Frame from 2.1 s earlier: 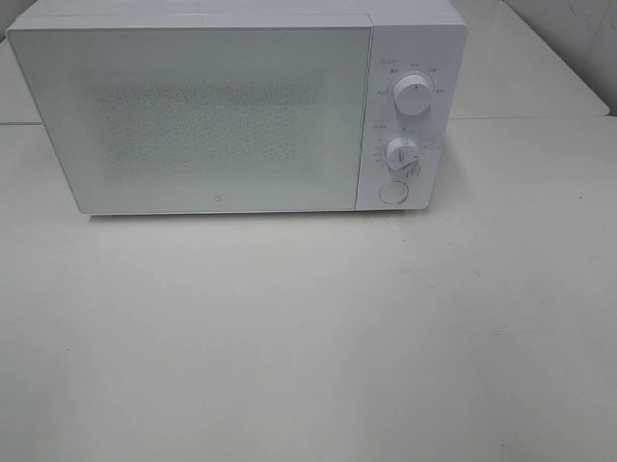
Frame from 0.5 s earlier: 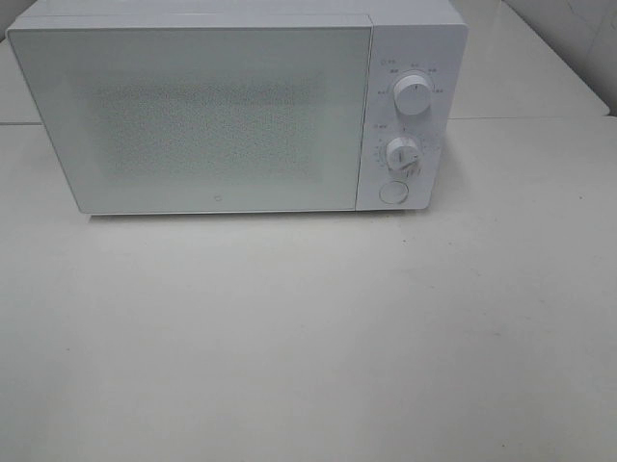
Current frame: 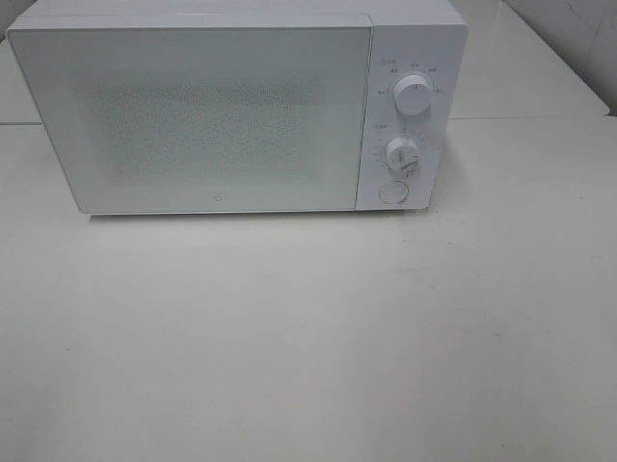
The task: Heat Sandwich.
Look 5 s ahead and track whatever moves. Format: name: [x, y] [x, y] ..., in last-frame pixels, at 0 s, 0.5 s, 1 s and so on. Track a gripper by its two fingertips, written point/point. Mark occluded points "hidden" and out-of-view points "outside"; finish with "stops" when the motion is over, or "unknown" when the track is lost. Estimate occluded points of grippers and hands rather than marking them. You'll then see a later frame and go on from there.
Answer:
black robot gripper: outside outside outside outside outside [481, 218]/[489, 216] [432, 223]/[440, 221] [412, 217]/[420, 217] [434, 206]/[438, 211] [444, 230]/[446, 238] [429, 245]/[431, 253]

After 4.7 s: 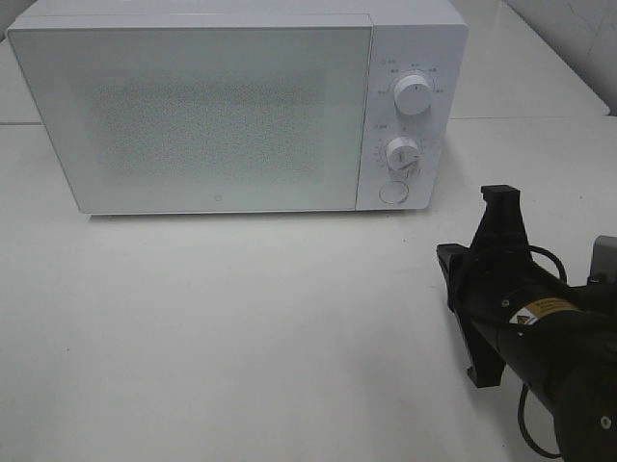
white microwave door: [204, 117] [204, 117] [204, 117] [204, 117] [204, 117] [204, 117] [204, 117] [191, 141] [152, 191] [117, 217] [114, 219]
black robot gripper: [442, 248]/[443, 256] [420, 243]/[422, 251] [402, 229]/[403, 237] [396, 208]/[397, 216] [393, 192]/[394, 199] [393, 191]/[394, 198] [391, 190]/[392, 197] [388, 188]/[389, 195] [387, 188]/[388, 194] [387, 188]/[388, 194] [383, 192]/[384, 199]

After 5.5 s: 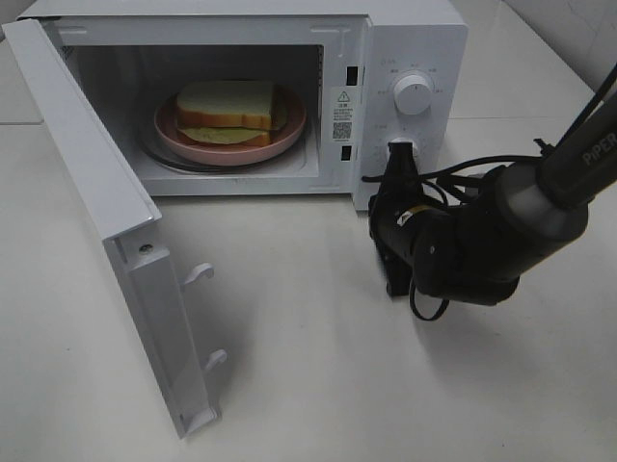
black robot gripper: [377, 197]/[378, 205] [381, 214]/[382, 222] [378, 236]/[375, 245] [381, 283]/[392, 286] [396, 306]/[418, 310] [409, 247]/[394, 294] [413, 210]/[436, 281] [406, 203]/[421, 309] [369, 162]/[384, 269] [309, 127]/[317, 226] [261, 106]/[267, 192]

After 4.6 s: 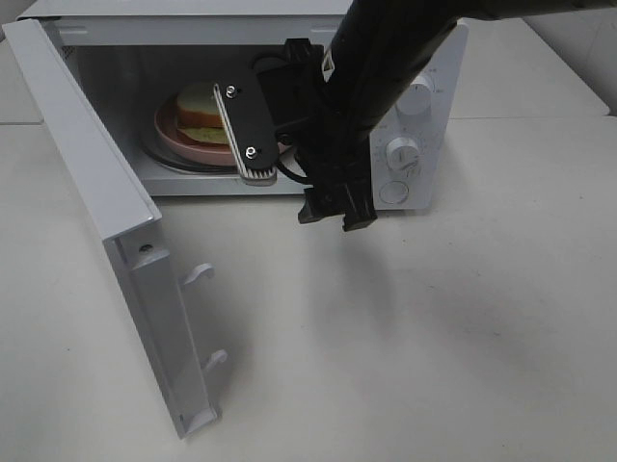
pink plate with sandwich: [230, 123] [230, 123] [230, 123] [230, 123] [230, 123] [237, 120] [239, 121] [238, 122] [238, 125] [232, 131] [231, 140]
black robot gripper: [296, 121]/[302, 218] [253, 102]/[258, 186] [243, 106]/[245, 181] [241, 112]/[241, 175] [245, 119]/[247, 173] [250, 137]/[251, 162] [255, 147]/[255, 159] [255, 148]/[255, 160] [258, 151]/[258, 164] [264, 157]/[265, 170] [278, 165]/[280, 179]

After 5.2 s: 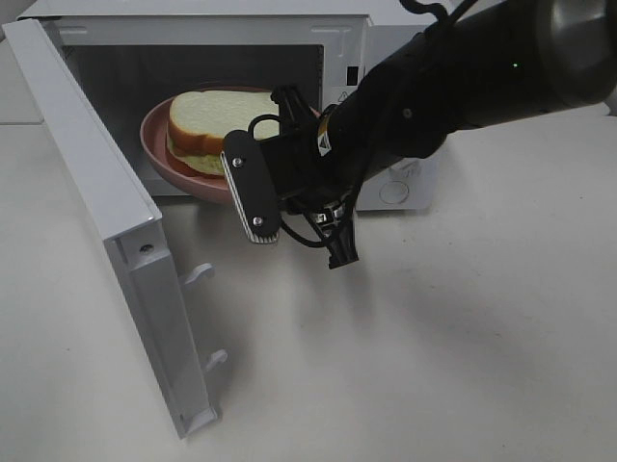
pink plate with sandwich: [233, 144] [270, 162] [319, 178] [373, 199] [445, 225] [524, 241] [596, 238] [615, 233] [615, 221] [615, 214] hidden
black robot gripper: [285, 169]/[288, 184] [333, 186]/[336, 201] [390, 207]/[394, 223] [453, 232]/[457, 249] [538, 260]/[541, 277] [605, 279]/[609, 296] outside outside outside [615, 249]/[615, 264] [610, 252]/[614, 266]

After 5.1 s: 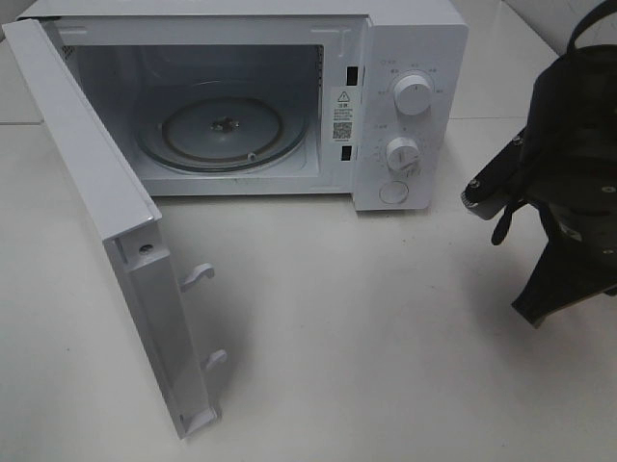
pink plate with sandwich: hidden [615, 248] [615, 272] [615, 295] [615, 306] stops
black robot gripper: [609, 252]/[613, 267] [590, 266]/[594, 279] [586, 285]/[589, 298] [582, 304]/[585, 317] [566, 310]/[569, 324] [575, 304]/[563, 323] [584, 297]/[557, 322] [593, 291]/[551, 321] [601, 294]/[589, 343] [605, 296]/[611, 356] outside

